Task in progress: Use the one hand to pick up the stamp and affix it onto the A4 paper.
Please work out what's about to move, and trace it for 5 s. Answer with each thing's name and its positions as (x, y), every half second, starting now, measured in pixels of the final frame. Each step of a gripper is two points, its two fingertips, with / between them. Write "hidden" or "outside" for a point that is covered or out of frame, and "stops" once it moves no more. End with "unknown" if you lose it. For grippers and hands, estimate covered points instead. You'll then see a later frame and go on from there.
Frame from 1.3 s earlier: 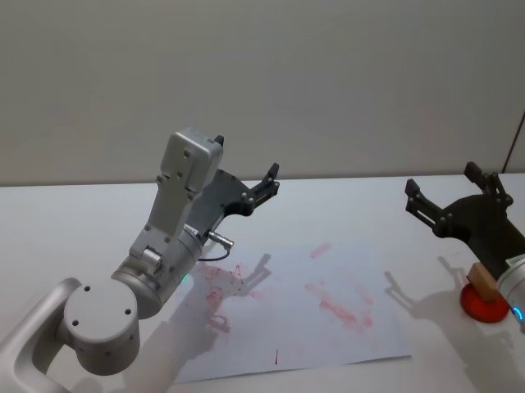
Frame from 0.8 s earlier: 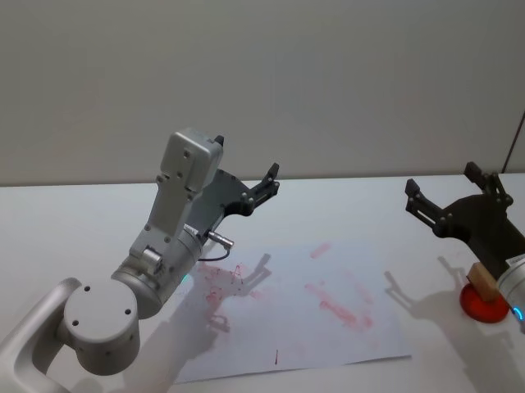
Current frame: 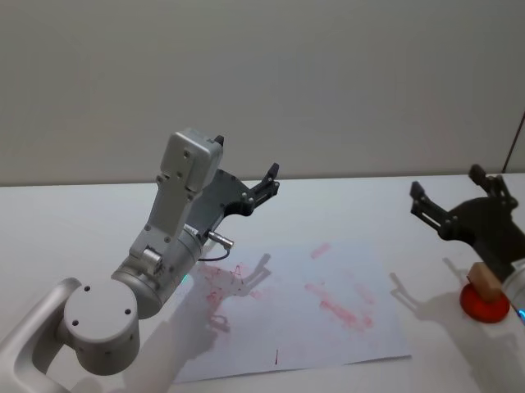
wooden stamp: (484, 281) (484, 281) (484, 281) (484, 281) (484, 281) (484, 281) (484, 281) (482, 279) (471, 262) (431, 233) (369, 239)
robot's right gripper: (415, 190)/(470, 173) (492, 226)/outside (515, 270)/outside (496, 285)/outside (472, 281)/(522, 265) (459, 283)/(508, 266) (463, 280)/(493, 269) (472, 277)/(483, 273) (469, 262)/(480, 258) (426, 228)/(436, 223) (355, 233)/(364, 228)

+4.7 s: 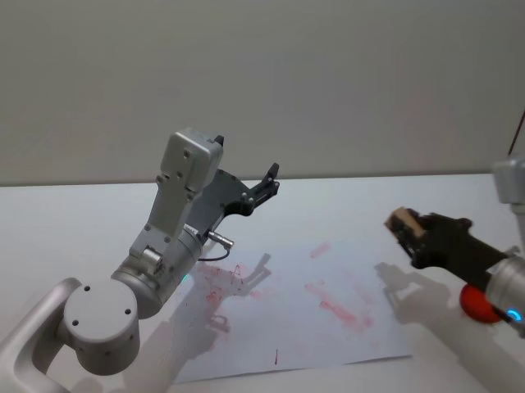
wooden stamp: (405, 227) (345, 247) (334, 270) (331, 272) (346, 221) (412, 194) (482, 216) (492, 239) (495, 264) (491, 277) (482, 282)
robot's right gripper: (398, 225)/(408, 219) (338, 246)/(346, 240) (325, 272)/(333, 265) (324, 275)/(332, 269) (331, 220)/(340, 214) (403, 191)/(413, 187) (472, 214)/(484, 211) (482, 236)/(494, 233) (488, 265)/(499, 261) (479, 275)/(490, 271) (468, 281)/(483, 275)

